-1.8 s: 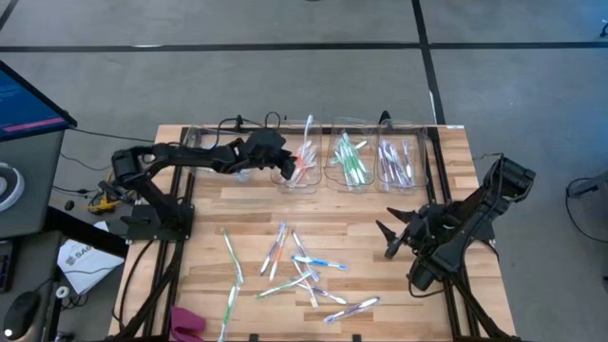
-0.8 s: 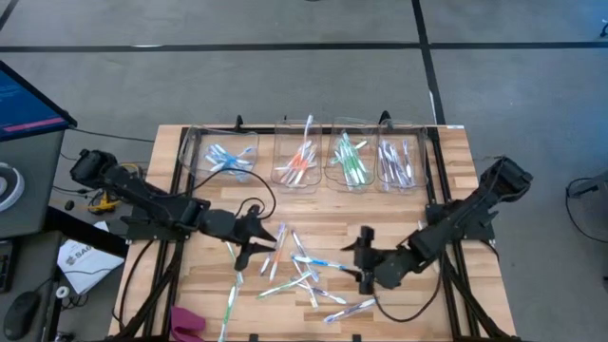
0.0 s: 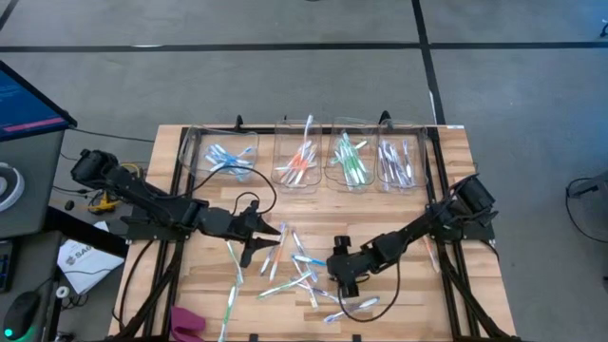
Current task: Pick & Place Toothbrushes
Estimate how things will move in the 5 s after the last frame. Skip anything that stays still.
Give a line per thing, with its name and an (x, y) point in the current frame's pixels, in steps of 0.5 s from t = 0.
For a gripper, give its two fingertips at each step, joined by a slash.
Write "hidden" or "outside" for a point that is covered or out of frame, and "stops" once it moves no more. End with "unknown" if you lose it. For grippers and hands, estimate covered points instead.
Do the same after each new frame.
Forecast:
blue toothbrush: (319, 261) (322, 264) (329, 258) (328, 265) (321, 264) (313, 253) (308, 246) (307, 245) (297, 239) (262, 212) (245, 191)
robot's left gripper: (281, 234)/(280, 242) (288, 240)/(288, 248) (288, 239)/(287, 246) (297, 247)/(296, 256) (302, 249)/(300, 258) (304, 246)/(303, 255) (307, 241)/(306, 249) (307, 244)/(307, 248) (306, 244)/(306, 248) (270, 194)/(271, 197) (231, 150)/(233, 153)
robot's right gripper: (331, 278)/(329, 262) (332, 270)/(332, 265) (342, 257)/(342, 257) (342, 267)/(342, 266) (322, 257)/(322, 257) (317, 249)/(317, 249) (315, 248)/(315, 248) (315, 251)/(316, 246) (345, 236)/(352, 227) (351, 237)/(358, 230) (351, 230)/(357, 223)

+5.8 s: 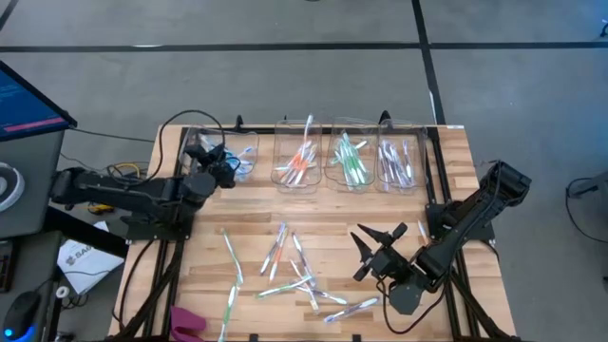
robot's left gripper: (223, 144)/(225, 146) (226, 157)/(228, 160) (221, 152)/(223, 155) (218, 156)/(220, 161) (212, 149)/(213, 154) (219, 158)/(220, 163) (226, 157)/(227, 162) (260, 209)/(259, 216) (265, 231)/(264, 237) stops
robot's right gripper: (352, 232)/(358, 225) (352, 232)/(358, 225) (351, 231)/(357, 224) (350, 233)/(356, 226) (349, 232)/(354, 225) (347, 235)/(352, 228) (343, 245)/(346, 238) (351, 301)/(348, 292) (358, 315)/(355, 307) (359, 315)/(354, 303) (364, 308)/(359, 297)

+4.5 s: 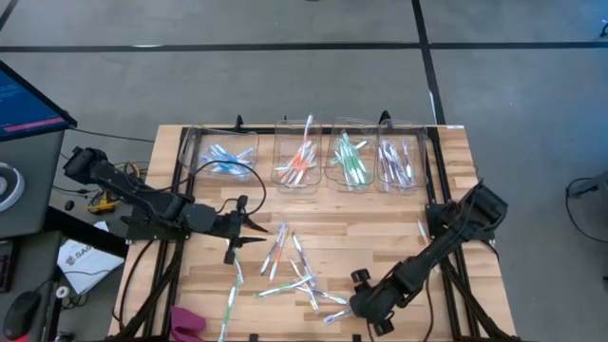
purple toothbrush: (351, 310) (351, 307) (361, 296) (378, 274) (394, 219) (406, 164) (404, 152) (393, 159) stops
robot's left gripper: (268, 233)/(267, 239) (268, 232)/(267, 239) (268, 232)/(267, 239) (268, 233)/(267, 239) (268, 232)/(268, 238) (269, 229)/(269, 235) (272, 219)/(272, 226) (272, 219)/(272, 226) (271, 221)/(271, 227) (264, 246)/(261, 253) (257, 259)/(254, 266)
robot's right gripper: (359, 315)/(354, 303) (364, 308)/(359, 297) (366, 300)/(366, 299) (395, 267)/(395, 266) (383, 222)/(383, 222) (417, 170)/(418, 169) (409, 155)/(410, 155) (401, 162)/(405, 161) (395, 163)/(408, 157) (362, 175)/(371, 165) (332, 268)/(324, 250)

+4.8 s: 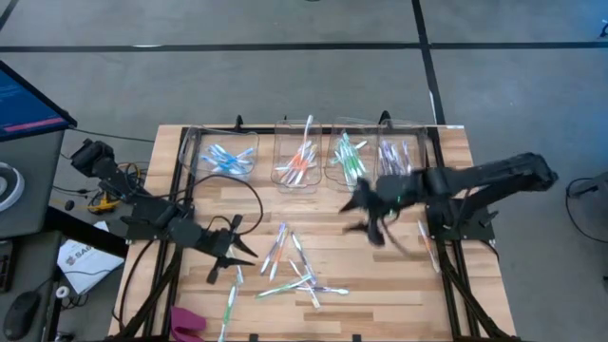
green toothbrush: (284, 287) (284, 287) (284, 287) (284, 287) (285, 287) (286, 288) (286, 288) (286, 288) (287, 287) (294, 279) (313, 260)
robot's right gripper: (342, 228)/(340, 211) (308, 285)/(300, 270) (299, 286)/(292, 274) (292, 288)/(285, 278) (294, 292)/(286, 282) (291, 291)/(284, 280) (291, 296)/(284, 286) (291, 294)/(284, 284) (290, 290)/(288, 286) (291, 278)/(291, 277) (319, 253)/(318, 252)

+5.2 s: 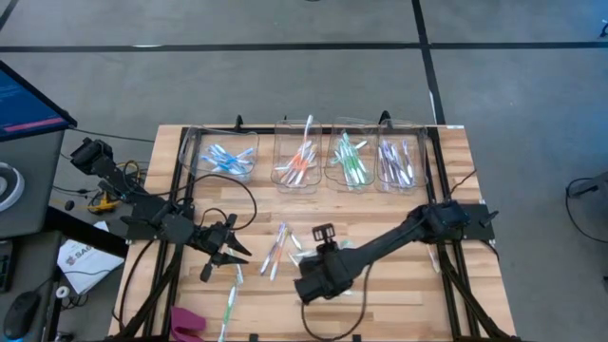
green toothbrush: (323, 251) (345, 200) (360, 159) (352, 157) (352, 163) stops
robot's left gripper: (251, 256)/(249, 262) (252, 255)/(249, 261) (256, 243)/(255, 250) (258, 239)/(256, 246) (258, 239)/(256, 246) (262, 227)/(261, 234) (268, 205)/(269, 211) (280, 220)/(280, 226) (279, 233)/(278, 247) (273, 243)/(273, 254) (269, 247)/(270, 258)
robot's right gripper: (325, 249)/(324, 248) (359, 201)/(359, 200) (362, 154)/(362, 154) (355, 151)/(356, 150) (345, 157)/(355, 152) (350, 164)/(357, 151) (373, 194)/(375, 179) (380, 223)/(377, 207) (392, 238)/(386, 223) (379, 253)/(373, 239) (372, 263)/(366, 248)

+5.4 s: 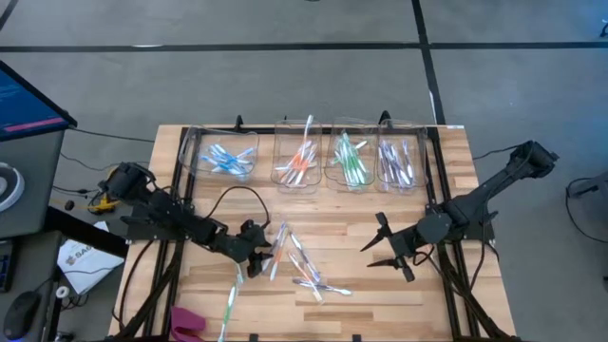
purple toothbrush: (273, 248) (278, 243) (276, 231) (280, 215) (283, 210) (287, 208) (297, 200) (313, 197) (316, 201) (319, 203) (321, 203)
orange and white toothbrush: (305, 277) (310, 288) (313, 297) stops
purple toothbrush: (305, 256) (321, 267) (326, 272) stops
purple toothbrush: (321, 287) (326, 298) (329, 307) stops
robot's left gripper: (269, 246)/(271, 255) (267, 246)/(268, 247) (270, 234)/(270, 235) (275, 214)/(275, 215) (281, 214)/(281, 215) (288, 208)/(288, 209) (299, 200)/(299, 201) (315, 199)/(315, 200) (319, 201)/(319, 202) stops
robot's right gripper: (367, 266)/(361, 252) (367, 266)/(361, 253) (366, 264)/(360, 251) (365, 264)/(359, 250) (352, 241)/(349, 228) (334, 217)/(335, 202) (333, 215)/(333, 196) (329, 212)/(330, 193) (325, 211)/(326, 193) (325, 203)/(325, 202) (325, 203)/(325, 202)

